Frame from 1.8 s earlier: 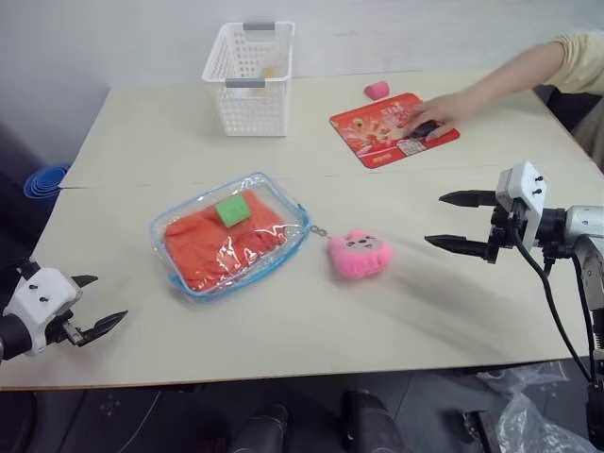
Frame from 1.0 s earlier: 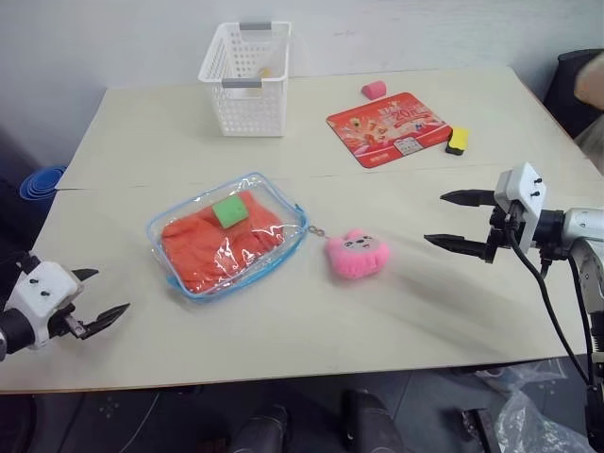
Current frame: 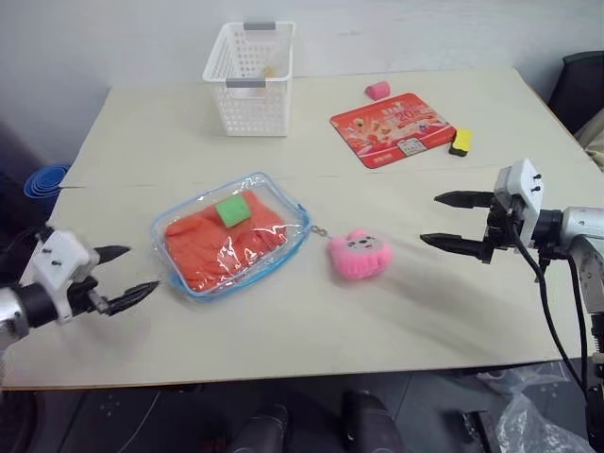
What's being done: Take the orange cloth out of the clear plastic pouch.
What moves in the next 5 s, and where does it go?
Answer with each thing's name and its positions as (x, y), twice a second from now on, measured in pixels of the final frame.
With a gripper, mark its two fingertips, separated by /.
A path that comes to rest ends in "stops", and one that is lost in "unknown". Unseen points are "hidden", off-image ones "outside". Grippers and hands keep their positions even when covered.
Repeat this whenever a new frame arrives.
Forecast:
green foam block: (232, 210) (232, 210) (230, 209) (176, 213) (90, 240) (84, 270) (85, 272) (85, 272) (85, 272) hidden (85, 272)
clear plastic pouch with blue trim: (229, 237) (229, 237) (229, 237) (229, 237) (229, 237) (229, 237) (228, 236) (227, 233) (229, 230) (255, 235) (311, 243)
orange cloth: (224, 240) (224, 240) (224, 240) (224, 240) (224, 240) (224, 240) (222, 239) (222, 233) (222, 231) (247, 235) (301, 241)
pink plush keychain: (360, 255) (360, 255) (360, 255) (360, 255) (360, 255) (360, 255) (360, 255) (360, 255) (360, 255) (372, 260) (417, 277)
left gripper: (131, 248)/(160, 281) (239, 181)/(260, 214) (239, 190)/(254, 214) (185, 201)/(198, 214) (102, 230)/(114, 233) (96, 236)/(117, 243) (127, 205)/(162, 238) (223, 266)/(226, 311) (209, 270)/(211, 291) (224, 276)/(223, 284) (269, 276)/(267, 282)
right gripper: (434, 198)/(419, 237) (390, 192)/(377, 239) (386, 193)/(371, 240) (374, 196)/(360, 245) (348, 204)/(341, 256) (338, 211)/(335, 265) (349, 215)/(345, 269) (361, 222)/(354, 275) (361, 222)/(354, 276) (367, 235)/(364, 290) (385, 253)/(384, 308)

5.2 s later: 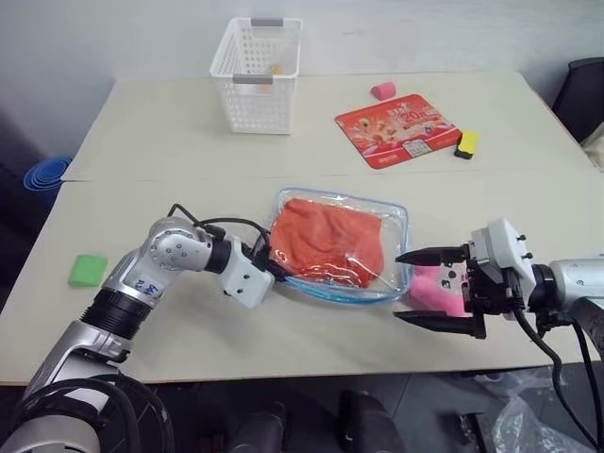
clear plastic pouch with blue trim: (338, 246) (320, 254) (314, 255) (312, 255) (308, 255) (305, 255) (302, 255) (304, 254) stops
orange cloth: (327, 243) (311, 250) (306, 250) (303, 250) (299, 250) stops
pink plush keychain: (441, 287) (435, 286) (435, 286) (435, 286) (429, 284) (420, 277) (408, 267) (385, 280) (362, 293) (344, 305) (341, 315)
left gripper: (290, 274)/(287, 280) (270, 281)/(267, 291) (260, 280)/(260, 300) (267, 254)/(256, 304) (285, 257)/(269, 313) (288, 253)/(275, 309) (289, 249)/(278, 304) (308, 257)/(296, 309) (328, 265)/(313, 313) (342, 273)/(327, 319) (330, 294)/(320, 325)
right gripper: (394, 260)/(393, 313) (402, 262)/(397, 316) (400, 259)/(395, 313) (464, 268)/(435, 300) (461, 281)/(440, 294) (447, 279)/(433, 284) (436, 269)/(424, 274) (417, 270)/(410, 294) (399, 270)/(395, 314) (402, 271)/(400, 330) (390, 278)/(391, 316)

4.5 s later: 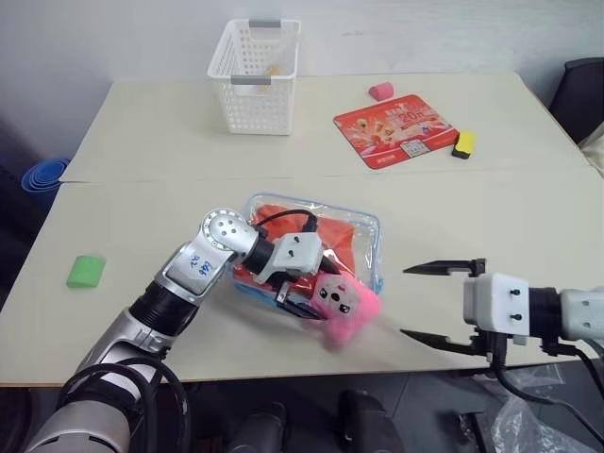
clear plastic pouch with blue trim: (309, 253) (308, 254) (307, 254) (306, 255) (311, 254) (308, 255) (309, 255) (311, 256) (311, 255) (322, 249) (323, 246)
orange cloth: (297, 250) (297, 250) (297, 250) (297, 250) (301, 250) (301, 250) (301, 250) (301, 250) (301, 250) (312, 244) (313, 242)
pink plush keychain: (344, 305) (341, 315) (337, 326) (335, 330) (310, 320) (310, 320) (311, 321) (312, 323) (312, 321) (252, 307) (188, 286)
left gripper: (342, 273)/(327, 319) (330, 294)/(320, 325) (318, 316)/(312, 331) (311, 326)/(308, 333) (251, 315)/(251, 320) (303, 282)/(301, 309) (305, 293)/(306, 317) (304, 301)/(308, 315) (304, 301)/(307, 314) (238, 290)/(243, 301) (170, 270)/(177, 279)
right gripper: (402, 271)/(400, 330) (390, 278)/(391, 316) (379, 285)/(381, 302) (372, 288)/(376, 293) (380, 288)/(384, 293) (381, 282)/(384, 299) (380, 280)/(384, 302) (377, 277)/(382, 299) (377, 289)/(381, 298) (385, 292)/(388, 297) (389, 288)/(392, 293)

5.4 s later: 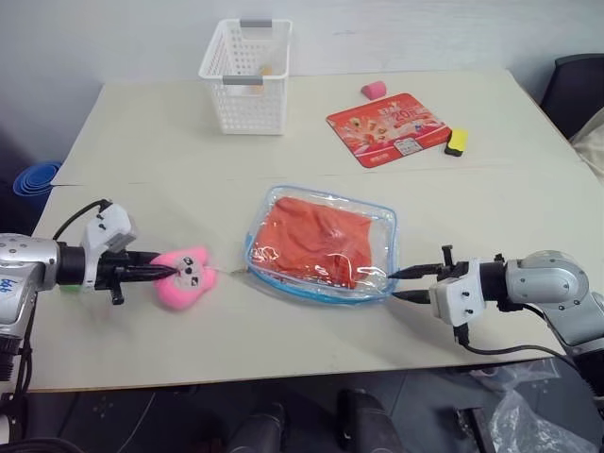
clear plastic pouch with blue trim: (323, 245) (330, 246) (327, 245) (334, 244) (341, 242) (348, 241) (352, 240) (355, 239) (356, 239) (360, 238) (361, 236)
orange cloth: (312, 242) (320, 243) (318, 242) (323, 240) (328, 238) (336, 237) (341, 237) stops
pink plush keychain: (184, 277) (190, 270) (186, 273) (194, 273) (202, 273) (212, 272) (219, 272) (225, 272) (226, 272) (233, 273) (244, 274)
left gripper: (170, 257)/(178, 271) (199, 187)/(206, 231) (284, 244)/(265, 287) (292, 246)/(282, 273) (299, 248)/(298, 259) (310, 250)/(313, 255) (318, 252)/(320, 257) (322, 247)/(324, 253) (323, 248)/(325, 253) (330, 243)/(332, 249) (337, 238)/(338, 244)
right gripper: (387, 277)/(392, 293) (422, 257)/(411, 308) (399, 249)/(378, 296) (393, 255)/(374, 299) (386, 261)/(369, 301) (372, 254)/(357, 284) (362, 264)/(351, 286) (364, 261)/(361, 265) (377, 260)/(355, 277) (385, 251)/(358, 271) (357, 242)/(342, 254)

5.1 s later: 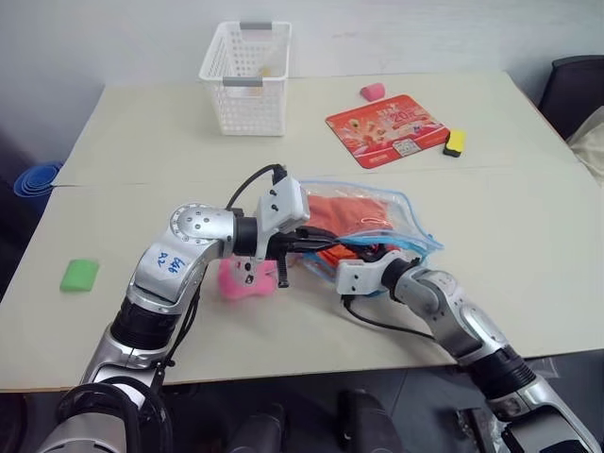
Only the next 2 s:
clear plastic pouch with blue trim: (361, 236) (366, 238) (363, 232) (338, 220) (326, 229)
orange cloth: (344, 234) (359, 253) (373, 300) (431, 313) (514, 245)
pink plush keychain: (246, 274) (253, 273) (258, 272) (258, 276) (252, 296)
left gripper: (338, 237)/(340, 243) (334, 239)/(336, 245) (318, 233)/(319, 238) (290, 228)/(291, 233) (291, 259)/(293, 263)
right gripper: (351, 240)/(339, 251) (361, 262)/(355, 269) (379, 313)/(378, 318) (435, 323)/(435, 327) (517, 254)/(519, 260)

